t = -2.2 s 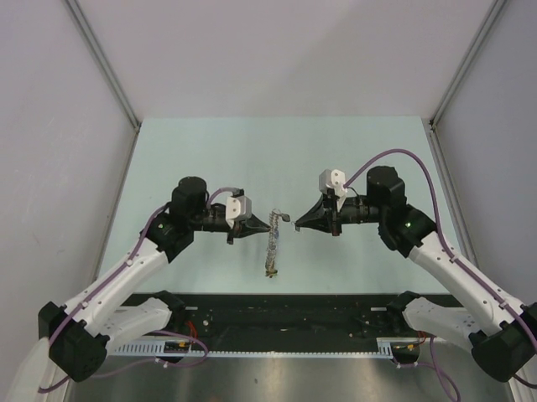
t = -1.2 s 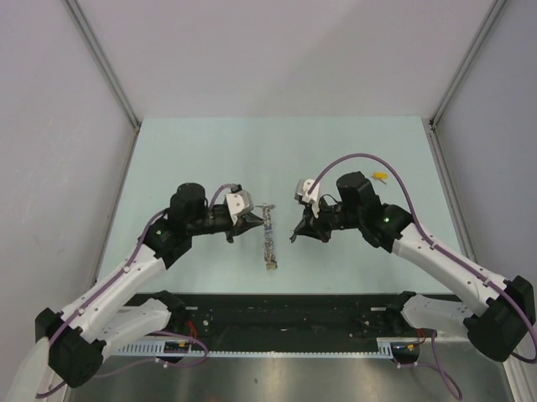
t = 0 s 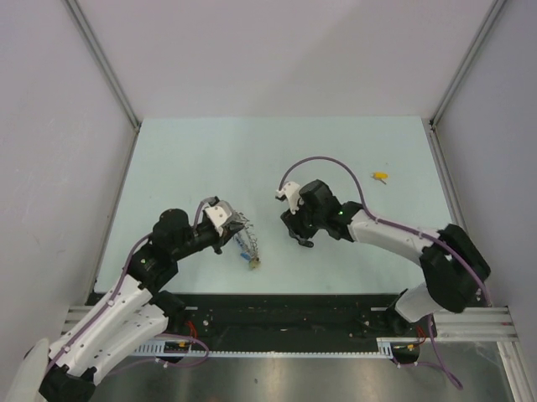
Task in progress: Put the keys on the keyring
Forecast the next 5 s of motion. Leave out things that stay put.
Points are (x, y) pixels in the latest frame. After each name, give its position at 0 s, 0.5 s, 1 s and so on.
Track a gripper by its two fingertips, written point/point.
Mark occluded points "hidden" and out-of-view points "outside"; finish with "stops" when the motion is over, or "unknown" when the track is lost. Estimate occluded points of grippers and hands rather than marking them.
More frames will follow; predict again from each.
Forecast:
large metal keyring disc with tagged keys: (246, 239) (253, 241) (254, 243) (255, 245) (256, 245) (256, 246) (257, 247) (259, 254) (253, 263) (246, 268) (244, 268)
robot's left gripper: (243, 225)/(243, 225) (247, 228)/(247, 228) (250, 231)/(250, 231) (252, 233)/(252, 233) (251, 232)/(251, 232) (250, 230)/(250, 230) (249, 228)/(249, 229) (239, 218)/(253, 237) (236, 226)/(251, 236) (228, 229)/(247, 235) (199, 222)/(224, 225)
robot's right gripper: (290, 235)/(298, 225) (274, 227)/(281, 215) (260, 238)/(263, 227) (261, 240)/(263, 230) (261, 236)/(263, 231) (257, 243)/(258, 240) (258, 240)/(258, 240) (260, 239)/(260, 239) (259, 238)/(259, 238) (261, 233)/(266, 228) (260, 263)/(272, 248)

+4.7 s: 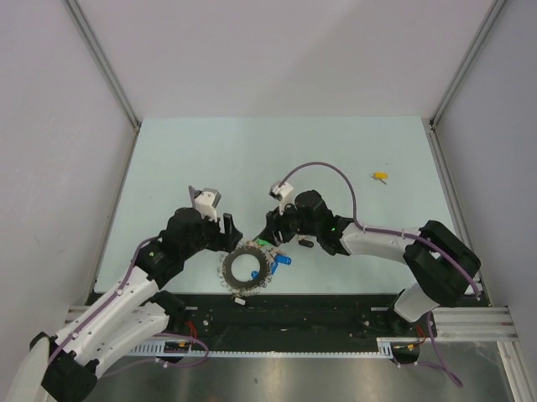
large metal keyring disc with tagged keys: (246, 268) (243, 267) (255, 240) (261, 227) (261, 227) (261, 227) (261, 227) (258, 224) (255, 222) (247, 219) (255, 218)
robot's left gripper: (220, 229)/(240, 233) (192, 218)/(220, 221) (189, 214)/(217, 217) (190, 213)/(218, 215) (213, 229)/(233, 232) (228, 232)/(236, 233) (233, 230)/(237, 230) (237, 232)/(238, 232) (236, 224)/(236, 224) (240, 202)/(240, 202) (252, 205)/(252, 205)
robot's right gripper: (260, 236)/(268, 227) (260, 264)/(272, 247) (271, 223)/(285, 210) (269, 217)/(283, 204) (291, 214)/(307, 206) (318, 207)/(334, 200) (321, 208)/(337, 201) (320, 210)/(336, 203) (318, 210)/(335, 201) (301, 211)/(315, 198) (271, 213)/(277, 197)

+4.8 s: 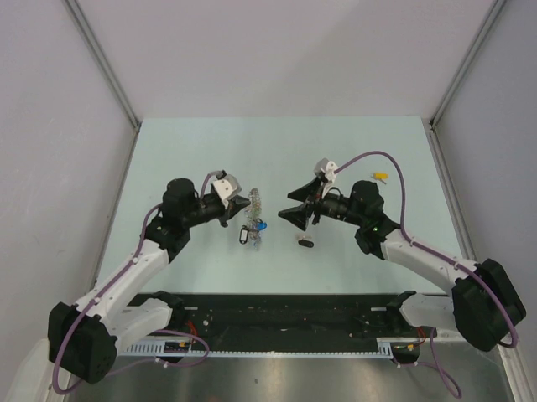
large metal keyring disc with tagged keys: (254, 217) (256, 220) (258, 224) (259, 227) (258, 227) (261, 226) (260, 229) (262, 225) (264, 227) stops
robot's left gripper: (250, 202)/(250, 202) (255, 207)/(255, 207) (257, 207)/(257, 207) (258, 207)/(258, 207) (258, 207)/(258, 207) (258, 207)/(258, 207) (246, 196)/(253, 214) (254, 204)/(258, 224) (262, 212)/(264, 235) (255, 216)/(262, 236) (258, 215)/(263, 234)
robot's right gripper: (279, 212)/(288, 195) (264, 213)/(267, 200) (260, 210)/(262, 201) (263, 208)/(265, 200) (260, 208)/(261, 205) (259, 207)/(259, 207) (262, 211)/(262, 211) (262, 206)/(262, 206) (263, 207)/(263, 207) (265, 203)/(265, 203) (265, 203)/(265, 203)

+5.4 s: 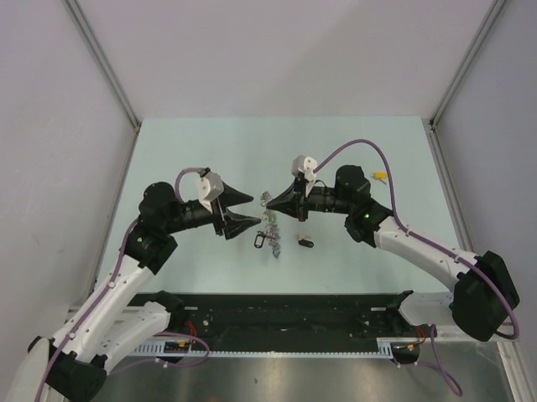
large metal keyring disc with tagged keys: (270, 224) (271, 226) (263, 235) (271, 231) (270, 235) (269, 236) (264, 239) (259, 235) stops
robot's left gripper: (254, 199)/(261, 218) (262, 205)/(264, 213) (265, 212)/(266, 215) (266, 217)/(267, 219) (266, 220)/(266, 221) (264, 227)/(264, 227) (260, 230)/(260, 230) (253, 224)/(253, 224) stops
robot's right gripper: (267, 204)/(267, 204) (268, 211)/(268, 211) (268, 212)/(268, 212) (266, 213)/(266, 213) (263, 216)/(263, 216) (263, 218)/(265, 202) (292, 210)/(310, 195) (297, 234)/(309, 229) (296, 238)/(301, 236) stops

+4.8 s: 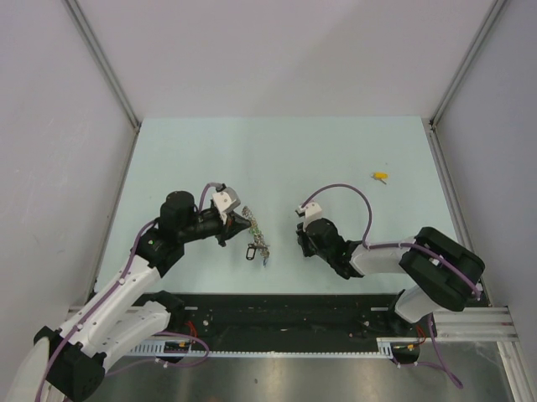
large metal keyring disc with tagged keys: (256, 234) (257, 233) (269, 221) (273, 230) (274, 235) stops
key with black tag: hidden (297, 225) (304, 207) (295, 216) (282, 223) (276, 223) stops
robot's left gripper: (251, 223)/(251, 223) (252, 223)/(252, 223) (265, 202)/(265, 202) (268, 218)/(268, 218) (268, 223)/(268, 223) stops
robot's right gripper: (299, 239)/(300, 238) (301, 221)/(301, 221) (314, 196)/(314, 196) (297, 210)/(297, 210) (282, 218)/(282, 218) (276, 217)/(276, 217) stops

